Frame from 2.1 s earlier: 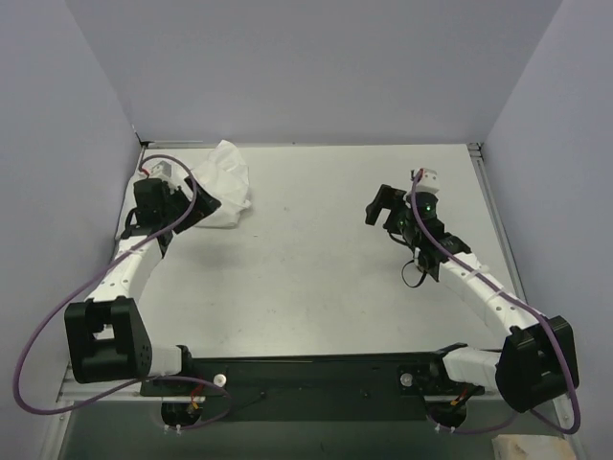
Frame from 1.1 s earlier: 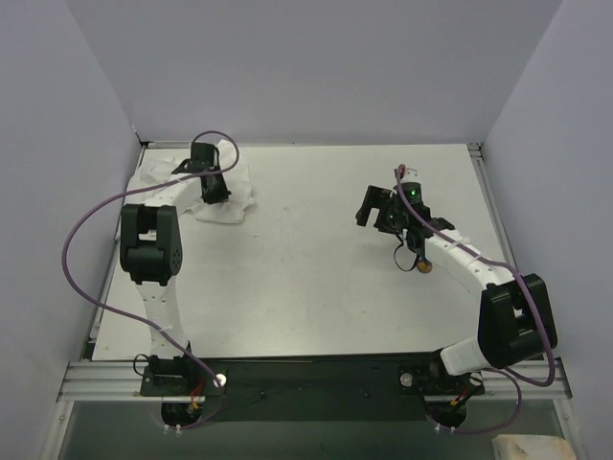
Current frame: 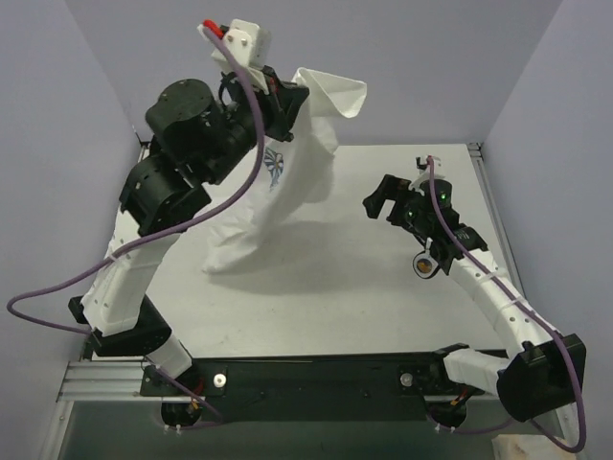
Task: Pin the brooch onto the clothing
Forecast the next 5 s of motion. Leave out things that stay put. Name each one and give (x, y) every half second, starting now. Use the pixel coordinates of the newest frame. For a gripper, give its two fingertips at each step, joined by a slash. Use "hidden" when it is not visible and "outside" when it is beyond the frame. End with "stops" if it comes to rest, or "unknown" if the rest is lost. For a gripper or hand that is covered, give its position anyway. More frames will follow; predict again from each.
white T-shirt with daisy print: (283, 177) (329, 221) (289, 244) (248, 266) (247, 266) (247, 266) (249, 266) (249, 255) stops
robot's left gripper: (303, 86)/(303, 86) (233, 101)/(233, 101) (160, 163)/(191, 153) (268, 214)/(295, 221) (311, 291)/(332, 308) (325, 320)/(342, 336) (338, 329)/(338, 329) (296, 248)/(296, 248) (228, 220)/(228, 220) (226, 255)/(226, 255) (246, 284)/(246, 284)
robot's right gripper: (365, 201)/(397, 207) (363, 203)/(395, 207) (357, 214)/(388, 218) (357, 226)/(388, 232) (370, 225)/(400, 236) (370, 226)/(400, 237) (370, 226)/(400, 237) (364, 228)/(394, 236) (330, 236)/(360, 237) (298, 211)/(326, 215) (282, 206)/(307, 210)

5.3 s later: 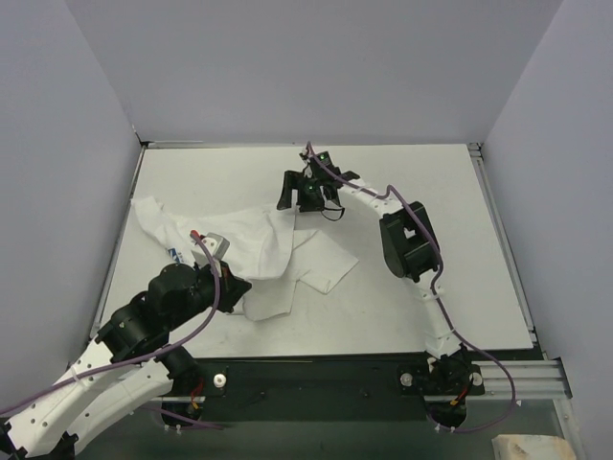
white T-shirt with daisy print: (247, 252) (247, 252) (263, 229) (283, 199) (273, 177) (281, 208) (289, 218) (284, 180) (283, 202) (283, 223) (289, 185)
robot's left gripper: (250, 283)/(250, 283) (252, 281)/(252, 281) (248, 270)/(248, 270) (235, 166)/(235, 166) (139, 84)/(139, 84) (102, 113)/(102, 113) (155, 84)/(155, 84) (161, 53)/(161, 53) (140, 79)/(140, 79) (102, 87)/(102, 87) (168, 81)/(168, 81)
robot's right gripper: (278, 209)/(299, 211) (274, 219)/(292, 215) (289, 216)/(292, 216) (342, 111)/(345, 111) (394, 78)/(397, 78) (430, 110)/(433, 109) (393, 89)/(397, 89) (396, 48)/(399, 49) (414, 92)/(417, 92) (438, 113)/(440, 112) (402, 89)/(404, 89)

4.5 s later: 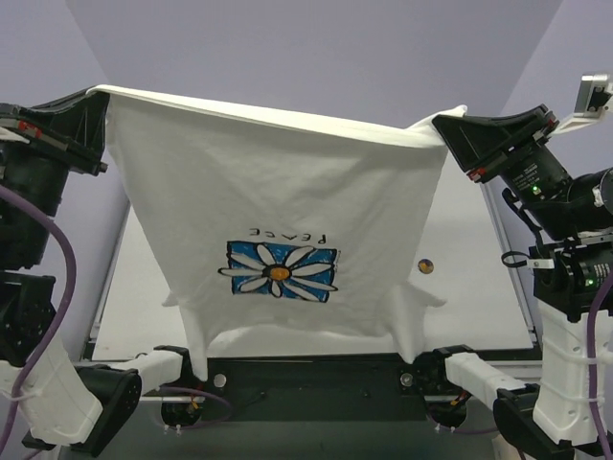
white T-shirt with daisy print: (283, 225) (289, 181) (295, 145) (295, 176) (297, 206) (300, 217) (305, 225) (308, 235) (309, 243) (310, 250) (310, 251)
small round brooch: (425, 266) (427, 254) (429, 243) hidden hidden (429, 243) stops
robot's left gripper: (104, 84)/(104, 84) (170, 82)/(170, 82) (171, 52)/(171, 52) (177, 110)/(177, 110) (210, 260)/(210, 260) (214, 277)/(214, 277) (220, 292)/(220, 292) (223, 305)/(223, 305) (200, 318)/(225, 300) (216, 292)/(238, 282) (226, 286)/(243, 280)
robot's right gripper: (437, 112)/(439, 111) (398, 85)/(400, 85) (396, 31)/(398, 33) (405, 98)/(407, 99) (380, 256)/(382, 258) (384, 282)/(387, 284) (390, 300)/(393, 302) (393, 313)/(395, 316) (380, 316)/(406, 333) (376, 291)/(403, 303) (366, 306)/(394, 314)

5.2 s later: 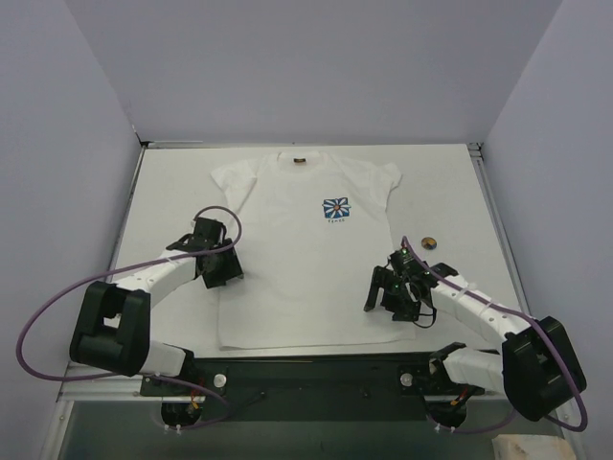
robot's left gripper: (225, 283)/(242, 276) (217, 240)/(240, 231) (215, 180)/(236, 171) (223, 187)/(239, 180) (237, 190)/(237, 190) (226, 190)/(226, 190) (195, 207)/(195, 207) (181, 222)/(185, 218) (198, 207)/(213, 197) (282, 230)/(282, 230) (289, 256)/(289, 256)
robot's right gripper: (366, 309)/(393, 318) (358, 259)/(386, 267) (355, 248)/(382, 257) (360, 269)/(386, 279) (361, 268)/(386, 279) (360, 270)/(385, 281) (357, 268)/(381, 279) (355, 268)/(379, 278) (352, 247)/(377, 257) (367, 258)/(369, 258) (369, 271)/(371, 272)

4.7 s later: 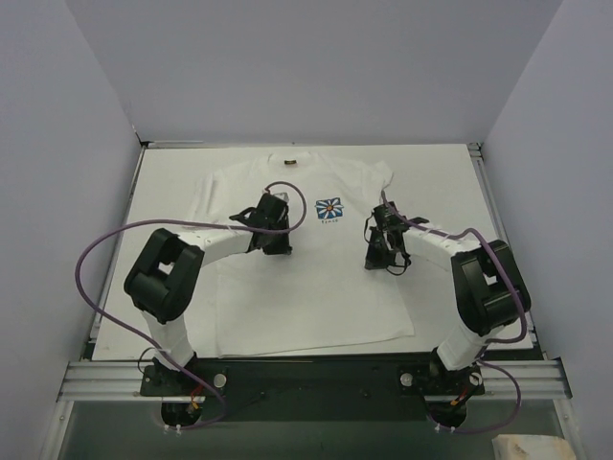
small round brooch: hidden hidden (429, 243) (429, 243) hidden hidden (429, 243) (426, 244) (414, 246) (404, 252) (403, 255)
robot's left gripper: (289, 251)/(289, 251) (290, 259)/(290, 259) (293, 266)/(293, 266) (292, 267)/(292, 267) (309, 235)/(322, 236) (340, 222)/(359, 222) (364, 224)/(382, 225) (366, 235)/(384, 237) (367, 239)/(385, 240) (368, 249)/(386, 249) (378, 256)/(395, 255)
robot's right gripper: (367, 267)/(370, 267) (369, 273)/(371, 274) (371, 283)/(373, 284) (380, 286)/(382, 287) (403, 237)/(416, 246) (421, 230)/(442, 251) (429, 229)/(446, 248) (427, 230)/(439, 242) (412, 233)/(423, 242) (398, 237)/(408, 246) (407, 240)/(418, 249)

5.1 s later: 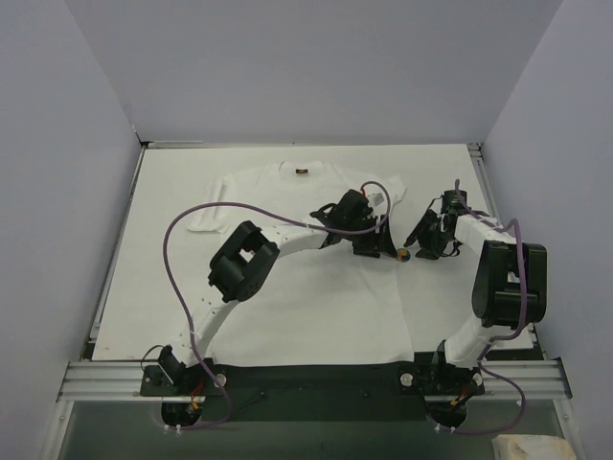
small round brooch: (403, 255) (400, 255) (400, 255) (400, 258) (408, 255) (396, 243) (346, 235) hidden hidden hidden (317, 224)
robot's left gripper: (379, 256)/(396, 255) (388, 252)/(403, 250) (390, 252)/(398, 251) (392, 254)/(398, 253) (393, 252)/(404, 251) (362, 198)/(378, 204) (305, 230)/(328, 244) (318, 247)/(338, 265) (325, 240)/(342, 254) (334, 238)/(334, 238) (324, 234)/(324, 234)
robot's right gripper: (406, 245)/(417, 254) (402, 246)/(411, 254) (399, 246)/(405, 253) (399, 251)/(402, 255) (411, 259)/(413, 261) (406, 235)/(408, 237) (346, 227)/(349, 229) (335, 229)/(337, 230) (334, 232)/(337, 233) (335, 231)/(338, 233) (327, 223)/(337, 231)

